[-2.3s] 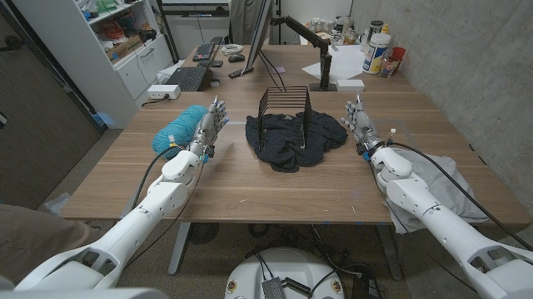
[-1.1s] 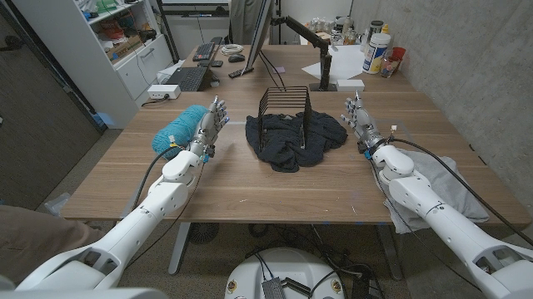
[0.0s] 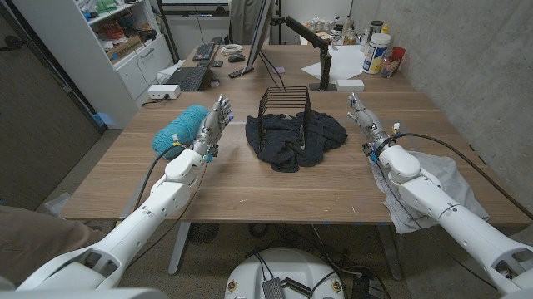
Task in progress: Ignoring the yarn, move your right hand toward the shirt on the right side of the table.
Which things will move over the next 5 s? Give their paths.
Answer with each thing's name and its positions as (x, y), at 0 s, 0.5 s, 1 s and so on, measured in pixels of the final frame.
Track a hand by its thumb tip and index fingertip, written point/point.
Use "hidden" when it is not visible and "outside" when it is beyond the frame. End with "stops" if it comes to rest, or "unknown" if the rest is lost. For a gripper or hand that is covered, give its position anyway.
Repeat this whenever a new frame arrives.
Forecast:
right robot hand: (353, 93)/(350, 97) (350, 93)/(350, 96) (348, 92)/(351, 95) (346, 93)/(351, 92) (344, 94)/(351, 89) (342, 97)/(349, 89) (341, 101)/(349, 90) (341, 105)/(350, 92) (341, 109)/(350, 94) (346, 112)/(354, 97) (352, 115)/(360, 100)

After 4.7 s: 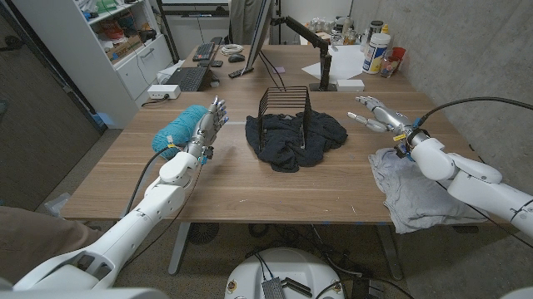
right robot hand: (348, 114)/(356, 98) (354, 116)/(362, 100) (359, 118)/(368, 102) (364, 120)/(374, 104) (368, 122)/(380, 105) (373, 124)/(386, 107) (377, 125)/(391, 110) (381, 129)/(396, 114) (384, 133)/(398, 118) (387, 137)/(402, 122) (390, 140)/(404, 125)
gloved human hand: (1, 101)/(6, 104) (2, 102)/(9, 105) (3, 100)/(12, 107) (4, 102)/(13, 110) (5, 104)/(15, 112) (7, 105)/(17, 115) (9, 110)/(19, 118) (12, 115)/(20, 121) (13, 117)/(21, 125) (13, 120)/(21, 128) (13, 122)/(21, 129)

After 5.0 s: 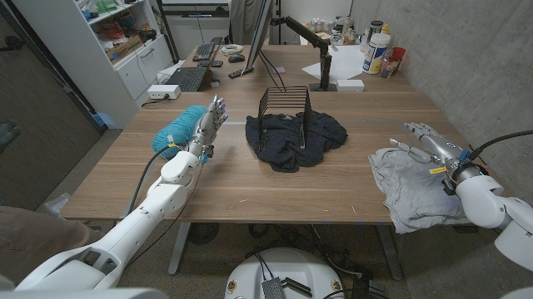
right robot hand: (390, 140)/(404, 125) (388, 142)/(402, 127) (387, 146)/(402, 130) (389, 150)/(407, 135) (394, 154)/(411, 137) (396, 156)/(413, 139) (397, 158)/(414, 141) (396, 159)/(414, 143) (395, 162)/(412, 145) stops
gloved human hand: (13, 122)/(21, 129) (16, 127)/(23, 133) (18, 130)/(24, 136) (22, 133)/(28, 139) (23, 135)/(29, 141) (24, 136)/(29, 143) (25, 139)/(30, 145) (26, 140)/(31, 147) (28, 142)/(33, 149) (31, 144)/(35, 151) (33, 146)/(37, 153)

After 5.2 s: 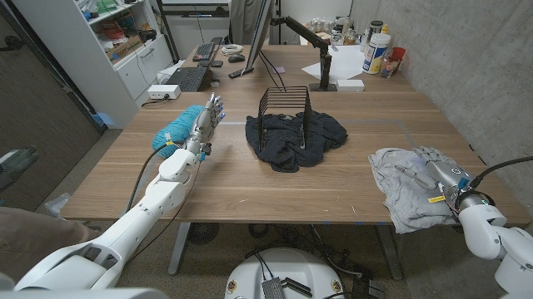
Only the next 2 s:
gloved human hand: (34, 147)/(38, 154) (38, 150)/(42, 157) (42, 152)/(45, 160) stops

